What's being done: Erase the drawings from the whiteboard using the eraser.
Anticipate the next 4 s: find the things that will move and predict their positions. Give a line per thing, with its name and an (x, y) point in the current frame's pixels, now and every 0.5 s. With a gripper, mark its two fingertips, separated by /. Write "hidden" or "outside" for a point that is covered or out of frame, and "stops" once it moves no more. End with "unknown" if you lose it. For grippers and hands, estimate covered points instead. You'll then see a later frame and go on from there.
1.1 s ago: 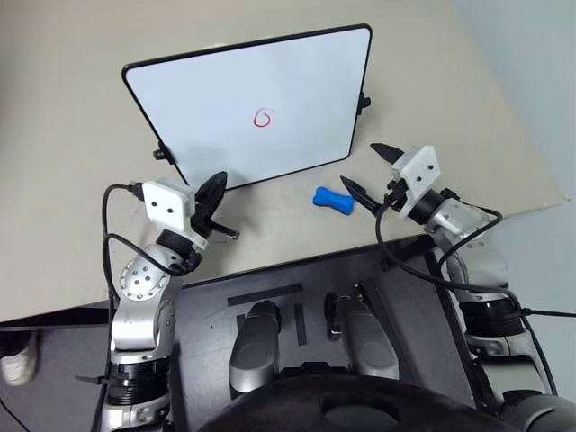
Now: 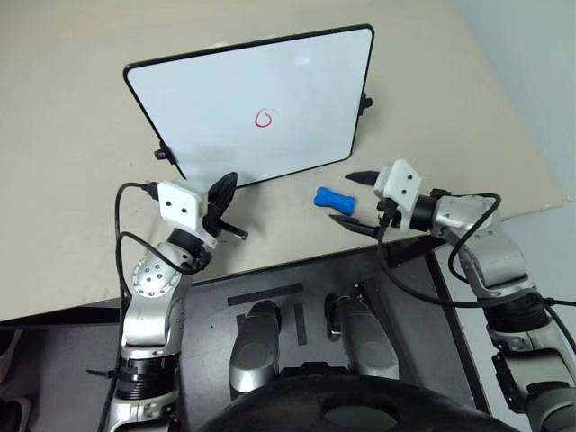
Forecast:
blue bone-shaped eraser: (334, 201) (335, 199) (336, 197) (327, 185) (302, 159) (276, 134) (270, 138) (275, 95) (303, 166)
left gripper: (233, 173)/(237, 175) (242, 173)/(246, 175) (247, 173)/(251, 175) (248, 173)/(252, 175) (245, 173)/(248, 175) (242, 173)/(245, 175) (242, 169)/(246, 171) (248, 167)/(251, 169) (249, 168)/(253, 170)
right gripper: (344, 176)/(328, 215) (337, 187)/(326, 215) (334, 190)/(327, 205) (325, 182)/(318, 190) (299, 158)/(294, 166) (272, 135)/(270, 143) (265, 139)/(265, 147) (268, 95)/(267, 104) (298, 166)/(296, 174)

